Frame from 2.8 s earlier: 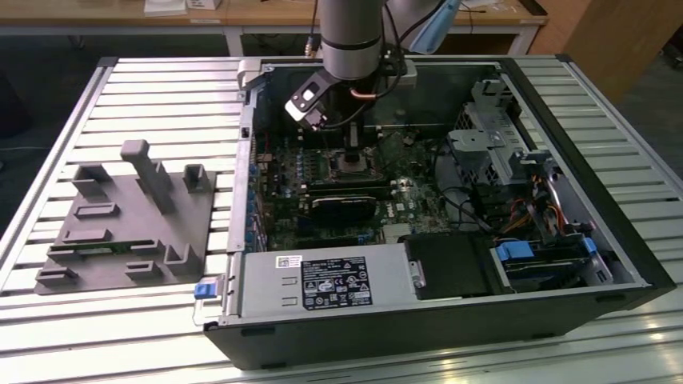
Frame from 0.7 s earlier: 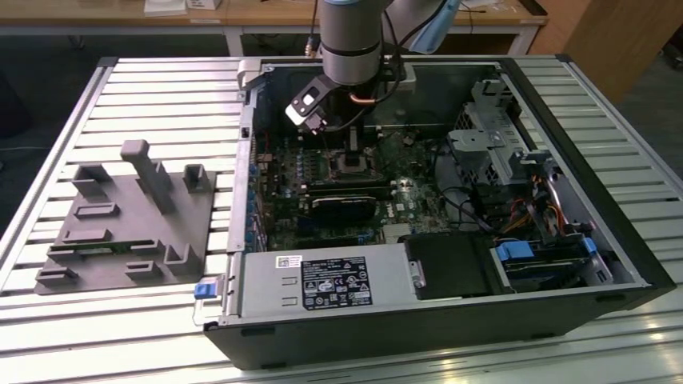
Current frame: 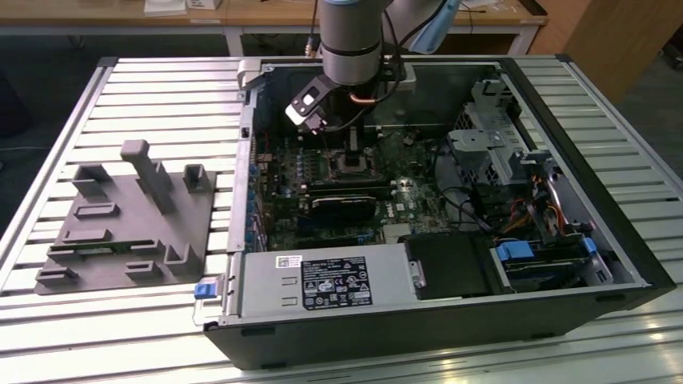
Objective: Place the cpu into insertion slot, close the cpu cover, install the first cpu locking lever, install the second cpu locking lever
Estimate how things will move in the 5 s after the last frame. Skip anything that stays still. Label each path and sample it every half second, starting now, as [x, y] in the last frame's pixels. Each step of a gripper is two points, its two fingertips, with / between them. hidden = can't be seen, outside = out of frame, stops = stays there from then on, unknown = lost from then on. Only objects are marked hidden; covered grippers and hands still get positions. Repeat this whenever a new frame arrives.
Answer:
gripper: [353, 168]/[353, 168] [353, 166]/[353, 166] [354, 163]/[354, 162] [354, 158]/[354, 158] [355, 154]/[355, 154] [355, 153]/[355, 153] [355, 153]/[355, 153] [355, 153]/[355, 152] [355, 151]/[355, 150] stops

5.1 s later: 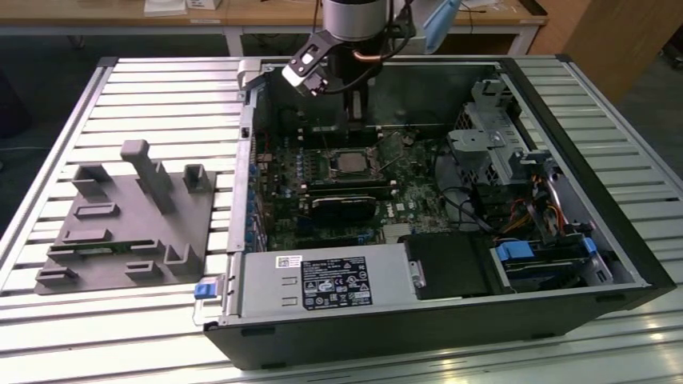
gripper: [356, 145]/[356, 145] [356, 143]/[356, 143] [356, 143]/[356, 143] [358, 143]/[358, 143] [362, 143]/[362, 142] [366, 142]/[366, 142] [370, 142]/[370, 142] [375, 142]/[375, 142] [379, 142]/[379, 141] [383, 141]/[383, 141] [387, 141]/[387, 141]

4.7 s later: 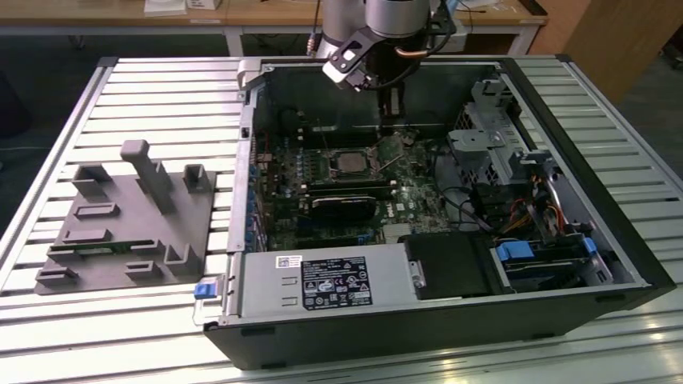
gripper: [385, 141]/[385, 141] [388, 141]/[388, 141] [393, 141]/[393, 140] [401, 140]/[401, 140] [409, 140]/[409, 140] [414, 140]/[414, 140] [415, 141]/[415, 141] [414, 141]/[414, 141] [413, 145]/[413, 144] stops

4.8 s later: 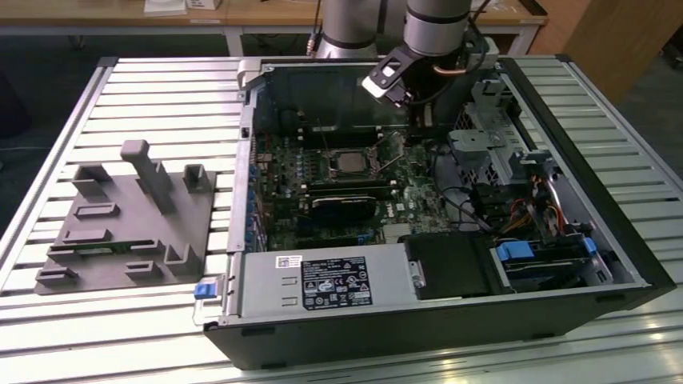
metal CPU socket cover: [388, 150] [388, 150] [388, 150] [388, 150] [388, 150] [387, 150] [384, 149] [381, 147] [377, 147] [367, 154] [356, 160]
gripper: [412, 148]/[412, 148] [410, 148]/[410, 148] [408, 149]/[408, 148] [408, 149]/[408, 148] [406, 149]/[406, 148] [403, 149]/[403, 148] [400, 149]/[400, 148] [395, 149]/[395, 149] [391, 149]/[391, 149] [386, 149]/[386, 149] [380, 150]/[380, 149]

